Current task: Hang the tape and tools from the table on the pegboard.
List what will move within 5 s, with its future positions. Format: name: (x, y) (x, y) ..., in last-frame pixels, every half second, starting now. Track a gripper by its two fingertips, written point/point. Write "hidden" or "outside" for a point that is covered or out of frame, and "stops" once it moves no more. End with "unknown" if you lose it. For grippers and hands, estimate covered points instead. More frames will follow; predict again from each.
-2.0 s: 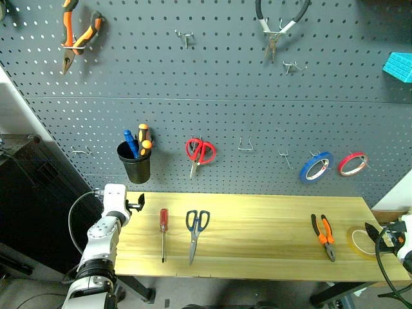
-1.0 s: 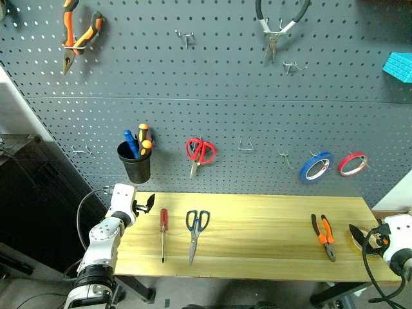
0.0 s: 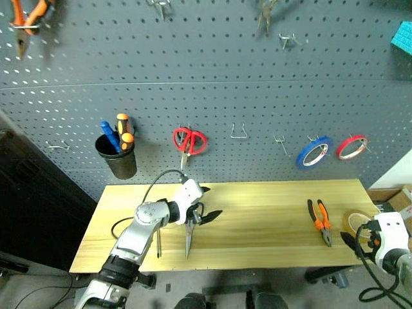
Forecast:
yellow tape roll: (360, 226) (357, 206) (359, 206) (362, 208) (365, 212) (370, 194) (323, 158) (305, 139) (291, 141) (285, 137) (279, 133)
orange and black pliers: (321, 222) (316, 205) (319, 205) (322, 207) (326, 209) (326, 207) hidden hidden hidden hidden (319, 203)
blue-handled scissors: (191, 226) (182, 216) (183, 214) (185, 213) (187, 211) (187, 211) (187, 211) (187, 211) (186, 211) (185, 211) (183, 212)
red-handled screwdriver: (157, 227) (147, 221) (148, 219) (150, 216) (153, 214) (153, 213) (152, 213) (152, 213) (151, 213) (150, 214) (148, 215)
blue tape roll: (314, 153) (312, 135) (318, 134) (323, 134) (329, 136) (330, 135) (328, 135) (328, 135) (332, 134) (326, 133) (320, 132)
left gripper: (210, 189)/(223, 211) (234, 193)/(242, 220) (232, 194)/(241, 222) (228, 196)/(236, 224) (223, 193)/(232, 221) (216, 180)/(227, 207) (207, 173)/(220, 198) (210, 167)/(225, 192) (219, 164)/(234, 190) (224, 173)/(236, 201) (229, 182)/(238, 213)
right gripper: (340, 232)/(366, 223) (351, 220)/(373, 206) (341, 214)/(365, 202) (339, 212)/(360, 203) (350, 216)/(358, 209) (348, 205)/(355, 203) (296, 172)/(306, 168) (281, 153)/(291, 147) (275, 155)/(291, 146) (290, 169)/(308, 163) (304, 183)/(325, 180)

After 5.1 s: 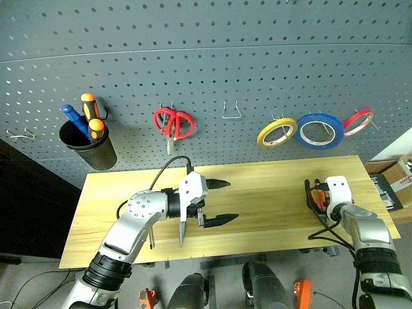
orange and black pliers: (319, 203) (316, 203) (296, 186) (258, 138) (239, 78) (234, 74) (235, 88) (236, 103) (236, 106) stops
left gripper: (230, 184)/(239, 215) (224, 182)/(233, 211) (207, 174)/(220, 200) (186, 166)/(204, 185) (193, 166)/(209, 187) (196, 164)/(213, 185) (194, 167)/(212, 185) (192, 170)/(211, 186) (182, 195)/(201, 206) (171, 218)/(189, 224) (170, 214)/(182, 220)
right gripper: (307, 185)/(328, 183) (304, 193)/(322, 191) (283, 181)/(302, 177) (245, 139)/(268, 131) (224, 79)/(255, 65) (218, 73)/(248, 60) (222, 99)/(252, 86) (226, 125)/(256, 111) (230, 166)/(255, 150) (231, 203)/(250, 185) (235, 201)/(255, 181)

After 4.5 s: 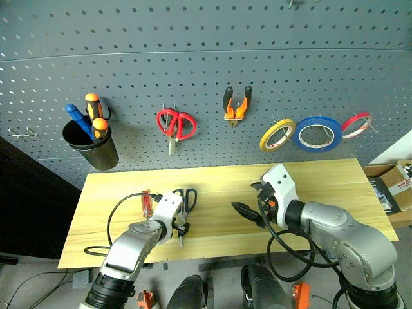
yellow tape roll: (278, 135) (278, 136) (278, 137) (278, 138) (280, 140) (281, 141) (284, 142) (282, 143) (280, 145) stops
orange and black pliers: (236, 106) (236, 107) (237, 108) (238, 109) (241, 111) (242, 111) (245, 113) (243, 114) (242, 117) (239, 118) (238, 118)
blue-handled scissors: (183, 213) (180, 209) (176, 204) (176, 191) (182, 161) (182, 152) (180, 159) (183, 147) (185, 146) stops
blue tape roll: (317, 134) (317, 135) (317, 136) (316, 137) (319, 139) (320, 140) (322, 142) (319, 143) (317, 145) (314, 146) (313, 145)
left gripper: (171, 218)/(189, 224) (170, 214)/(182, 220) (168, 211)/(175, 215) (167, 198)/(172, 203) (171, 167)/(177, 173) (173, 159)/(179, 165) (170, 166)/(176, 173) (174, 156)/(181, 164) (173, 165)/(188, 176) (155, 191)/(178, 199) (140, 203)/(162, 205)
right gripper: (231, 203)/(250, 185) (235, 201)/(255, 181) (240, 198)/(259, 177) (237, 200)/(257, 174) (233, 196)/(254, 168) (234, 195)/(254, 167) (235, 198)/(254, 168) (233, 192)/(253, 162) (233, 194)/(252, 165) (229, 203)/(248, 182) (213, 208)/(231, 187)

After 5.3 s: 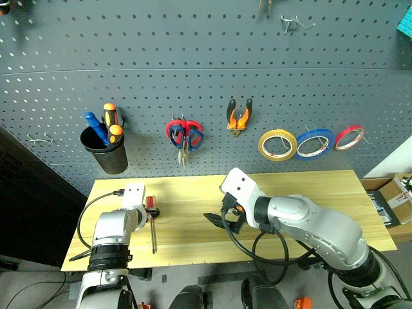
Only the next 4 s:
yellow tape roll: (277, 145) (276, 144) (281, 145) (285, 146) (291, 150) (299, 157) (298, 160) (292, 159) (290, 160)
orange and black pliers: (238, 118) (236, 117) (242, 117) (246, 118) (254, 121) (264, 127) (263, 130) (258, 130) (255, 131)
blue-handled scissors: (185, 143) (180, 142) (185, 142) (189, 141) (198, 143) (209, 146) (209, 148) (203, 149) (202, 151)
red-handled screwdriver: (151, 222) (151, 222) (146, 207) (142, 161) (122, 113) (101, 90) (120, 90) (133, 122) hidden
blue tape roll: (314, 144) (312, 144) (318, 145) (323, 146) (329, 152) (337, 160) (334, 163) (327, 161) (324, 161)
left gripper: (137, 209)/(158, 211) (146, 217)/(155, 218) (144, 204)/(152, 206) (140, 155)/(150, 159) (115, 102)/(131, 105) (93, 80)/(110, 82) (111, 83)/(126, 85) (121, 101)/(144, 105) (137, 97)/(169, 107)
right gripper: (203, 214)/(220, 187) (196, 213)/(212, 185) (198, 209)/(212, 176) (205, 203)/(217, 167) (211, 197)/(220, 161) (213, 192)/(221, 157) (211, 192)/(220, 155) (209, 195)/(219, 158) (211, 198)/(221, 162)

